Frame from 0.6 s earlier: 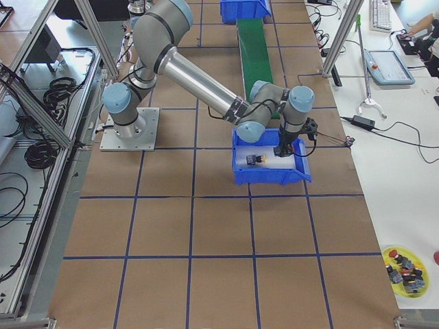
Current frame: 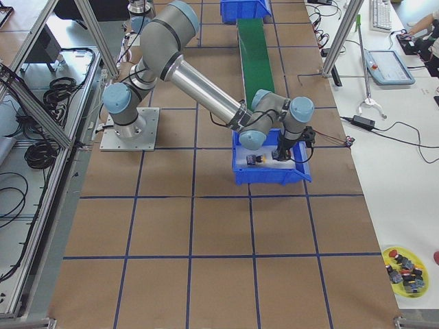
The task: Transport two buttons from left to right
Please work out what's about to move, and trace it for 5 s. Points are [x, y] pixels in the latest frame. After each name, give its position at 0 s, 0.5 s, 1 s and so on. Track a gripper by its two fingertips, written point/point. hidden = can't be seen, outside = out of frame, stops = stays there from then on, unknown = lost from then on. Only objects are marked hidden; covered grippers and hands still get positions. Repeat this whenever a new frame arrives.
robot's right gripper: [279, 152]/[280, 160] [281, 152]/[283, 163] [283, 146]/[286, 163] [284, 129]/[287, 147] [269, 84]/[271, 100] [244, 57]/[243, 72] [235, 52]/[235, 67] [236, 42]/[236, 56] [229, 43]/[230, 57] stops

